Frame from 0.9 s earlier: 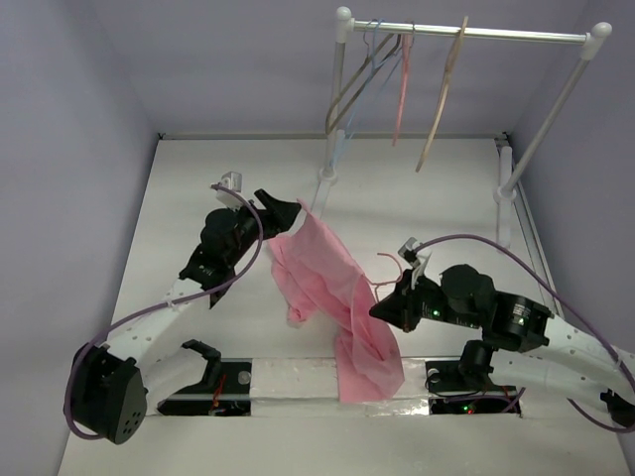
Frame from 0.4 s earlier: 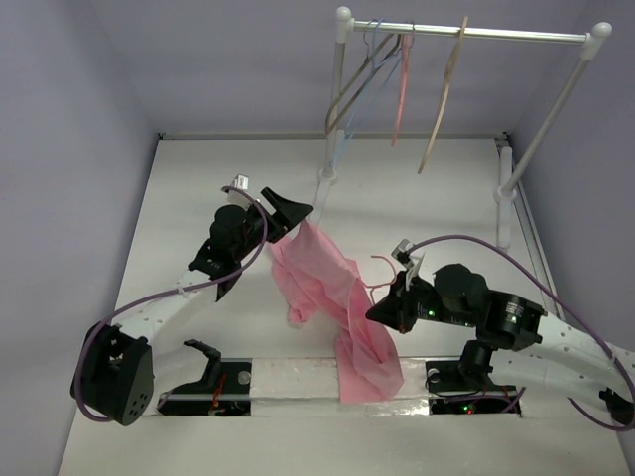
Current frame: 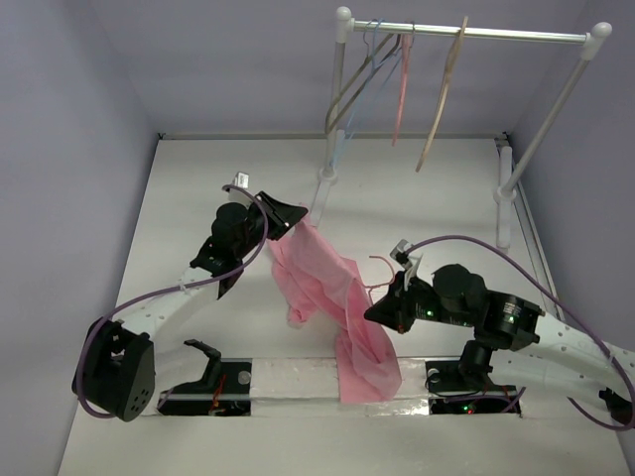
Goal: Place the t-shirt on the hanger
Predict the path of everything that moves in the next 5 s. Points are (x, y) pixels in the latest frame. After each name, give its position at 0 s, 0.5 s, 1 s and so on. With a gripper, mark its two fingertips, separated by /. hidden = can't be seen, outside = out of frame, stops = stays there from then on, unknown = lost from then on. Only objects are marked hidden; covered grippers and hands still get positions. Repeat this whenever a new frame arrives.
pink t-shirt: (335, 307) (335, 302) (323, 270) (340, 263) (363, 293) (387, 272) (439, 224) (474, 154) (488, 127) (488, 123) (487, 131)
pink hanger: (356, 297) (357, 296) (352, 266) (377, 248) (399, 275) (438, 257) (476, 187) (512, 123) (520, 85) (529, 78) (523, 85)
robot's left gripper: (303, 211)/(304, 210) (289, 195)/(289, 195) (258, 159)/(258, 159) (243, 161)/(258, 154) (238, 183)/(260, 180) (237, 215)/(261, 218) (233, 223)/(262, 229) (234, 226)/(264, 234) (240, 228)/(269, 238) stops
robot's right gripper: (363, 313)/(363, 313) (365, 312)/(365, 312) (363, 291)/(363, 291) (386, 273)/(386, 273) (404, 284)/(404, 284) (438, 270)/(439, 270) (469, 210)/(469, 210) (499, 142)/(499, 142) (506, 102)/(506, 102) (515, 95)/(515, 96) (513, 102)/(513, 102)

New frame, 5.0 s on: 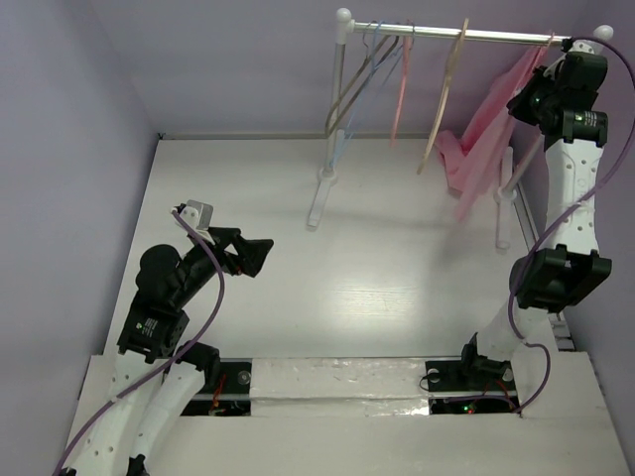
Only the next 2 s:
robot's left gripper: (242, 229)/(272, 238) (242, 229)/(272, 238) (236, 227)/(268, 234) (219, 227)/(252, 235) unknown
robot's right gripper: (513, 103)/(513, 103) (508, 104)/(527, 114) (527, 111)/(564, 128) (464, 265)/(493, 247) unknown

